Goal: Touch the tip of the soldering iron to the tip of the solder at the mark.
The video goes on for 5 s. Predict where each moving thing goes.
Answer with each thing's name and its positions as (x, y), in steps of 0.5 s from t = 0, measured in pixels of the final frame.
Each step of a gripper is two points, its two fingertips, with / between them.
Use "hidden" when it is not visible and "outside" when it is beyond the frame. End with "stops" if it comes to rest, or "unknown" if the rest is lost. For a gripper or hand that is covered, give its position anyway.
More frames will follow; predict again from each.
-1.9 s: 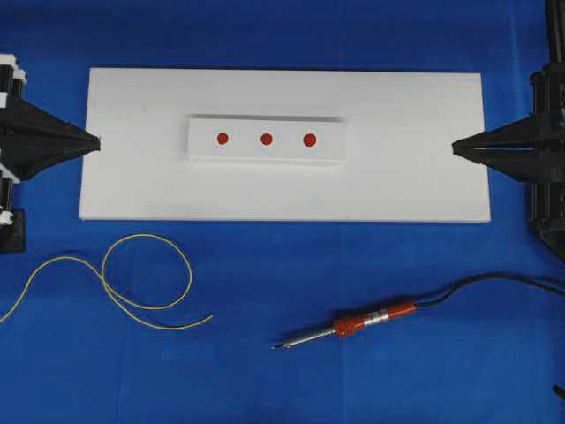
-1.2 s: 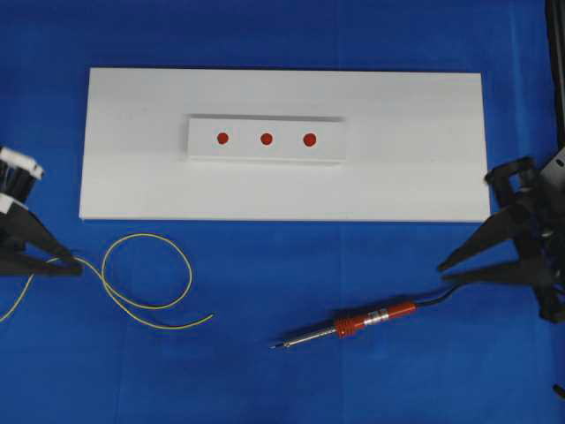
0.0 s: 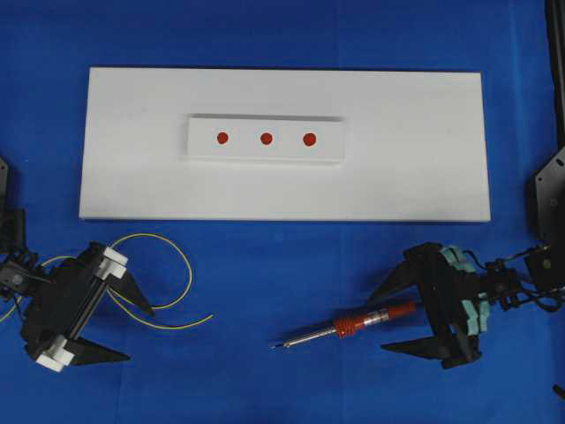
yellow solder wire: (115, 285) (114, 285) (114, 284) (115, 287) (114, 289) (119, 278) (126, 254) (129, 232) (126, 228) (114, 225) (113, 225)
red-handled soldering iron: (353, 325) (353, 325) (349, 320) (357, 322) (371, 325) (366, 283) (359, 206) (358, 149) (358, 144) stops
robot's left gripper: (150, 319)/(118, 370) (153, 322)/(126, 366) (149, 329)/(146, 335) (153, 334)/(149, 339) (149, 338)/(146, 344) (161, 323)/(158, 329) (202, 220)/(202, 227) (210, 168)/(211, 174) (205, 165)/(206, 171) (179, 168)/(180, 174) (180, 170)/(181, 176)
robot's right gripper: (388, 363)/(372, 309) (374, 362)/(362, 310) (360, 331)/(359, 323) (362, 334)/(361, 326) (384, 339)/(382, 331) (377, 310)/(376, 302) (363, 213)/(364, 206) (362, 162)/(364, 155) (363, 156)/(365, 149) stops

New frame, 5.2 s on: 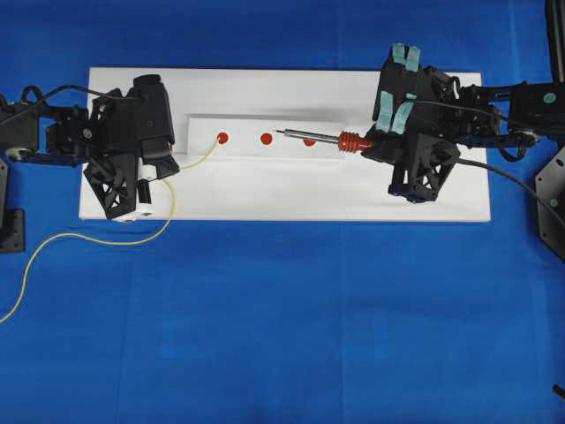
red-handled soldering iron: (358, 143) (347, 142) (315, 138) (303, 138) (301, 141) stops
robot's left gripper: (182, 170)/(183, 176) (185, 170)/(186, 175) (185, 170)/(186, 175) (185, 170)/(186, 175) (185, 170)/(186, 175) (185, 170)/(186, 175) (185, 169)/(186, 175) (185, 170)/(186, 175) (185, 169)/(186, 175) (185, 170)/(185, 175) (160, 161)/(160, 167)
robot's right gripper: (362, 156)/(364, 149) (355, 155)/(358, 148) (315, 148)/(317, 141) (302, 148)/(304, 141) (301, 153)/(303, 146) stops

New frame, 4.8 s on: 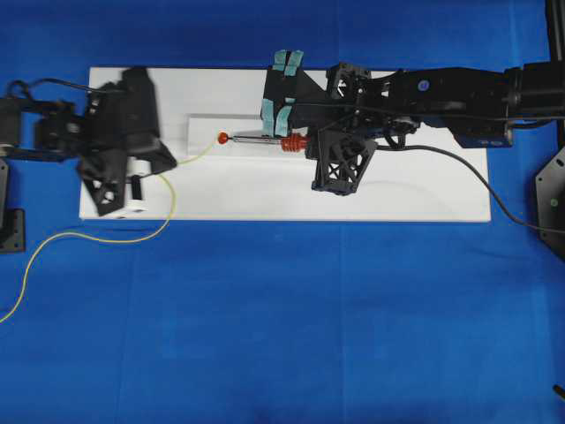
yellow solder wire: (112, 224) (97, 218) (98, 218) (103, 221) (121, 223) (131, 224) stops
red-handled soldering iron: (300, 143) (301, 143) (344, 142) (353, 142) (356, 142) (356, 143) (356, 145) (356, 148) (349, 151) stops
robot's left gripper: (179, 165)/(180, 171) (138, 158)/(139, 164) (142, 161)/(143, 167) (150, 162)/(151, 168) (221, 174)/(222, 180) (236, 176)/(237, 182) stops
robot's right gripper: (301, 154)/(303, 147) (301, 154)/(303, 147) (349, 155)/(351, 148) (360, 154)/(362, 147) (360, 154)/(362, 147) (363, 156)/(366, 149) (362, 157)/(364, 150) (359, 159)/(361, 153) (351, 163)/(353, 156) stops

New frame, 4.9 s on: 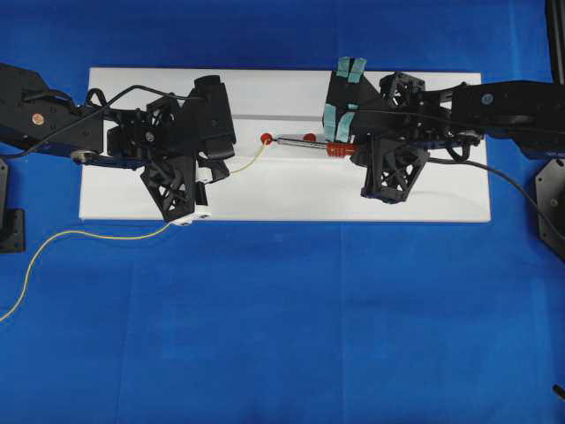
yellow solder wire: (132, 224) (132, 224) (132, 224) (132, 224) (132, 224) (126, 224) (121, 224) (121, 224) (122, 224) (140, 224) (150, 223)
red-handled soldering iron: (346, 150) (346, 150) (346, 150) (346, 150) (346, 150) (346, 150) (346, 150) (383, 150) (401, 151) stops
robot's left gripper: (234, 174)/(235, 179) (234, 174)/(235, 179) (234, 173)/(235, 179) (234, 174)/(235, 179) (234, 173)/(235, 179) (220, 170)/(221, 176) (199, 167)/(200, 173) (201, 166)/(202, 172) (204, 166)/(205, 172) (261, 171)/(262, 177) (280, 178)/(281, 184)
robot's right gripper: (349, 161)/(351, 154) (349, 160)/(351, 154) (349, 160)/(351, 154) (349, 161)/(351, 154) (349, 161)/(351, 154) (349, 160)/(351, 154) (349, 160)/(351, 154) (385, 159)/(388, 152) (405, 164)/(408, 157) stops

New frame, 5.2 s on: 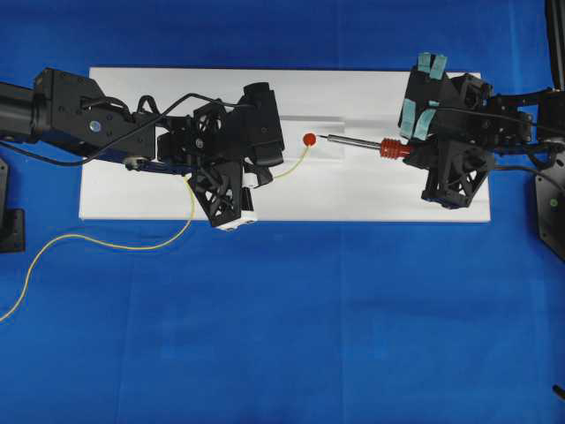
red-handled soldering iron: (400, 149) (396, 153) (391, 155) stops
robot's left gripper: (280, 179)/(281, 185) (279, 175)/(280, 181) (279, 173)/(280, 179) (279, 174)/(280, 179) (279, 173)/(280, 179) (279, 173)/(280, 179) (280, 173)/(281, 179) (280, 173)/(281, 179) (280, 173)/(281, 178) (279, 173)/(280, 179) (259, 167)/(260, 173)
robot's right gripper: (404, 163)/(407, 156) (401, 166)/(403, 159) (395, 167)/(397, 161) stops

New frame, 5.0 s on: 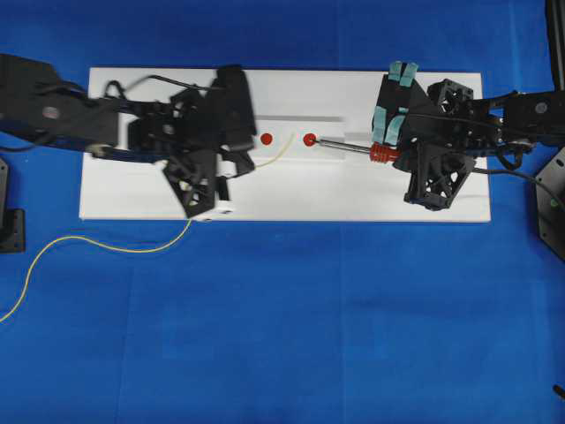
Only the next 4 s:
yellow solder wire: (145, 222) (128, 227) (122, 226) (118, 232) (116, 271) (116, 284) (116, 278) stops
red-handled soldering iron: (389, 155) (389, 155) (413, 146) (407, 161) (384, 254) (371, 298) (366, 302) stops
robot's left gripper: (259, 167)/(260, 173) (212, 166)/(212, 172) (195, 165)/(195, 171) (183, 182)/(183, 189) (155, 312)/(152, 319) (165, 336)/(162, 342) (175, 319)/(158, 357) (167, 271)/(147, 324) (90, 178)/(73, 236)
robot's right gripper: (393, 167)/(395, 160) (393, 167)/(396, 161) (419, 160)/(421, 153) (414, 174)/(416, 167) (395, 285)/(394, 277) (373, 316)/(372, 309) (374, 328)/(372, 303) (390, 315)/(380, 254) (488, 213)/(483, 147)

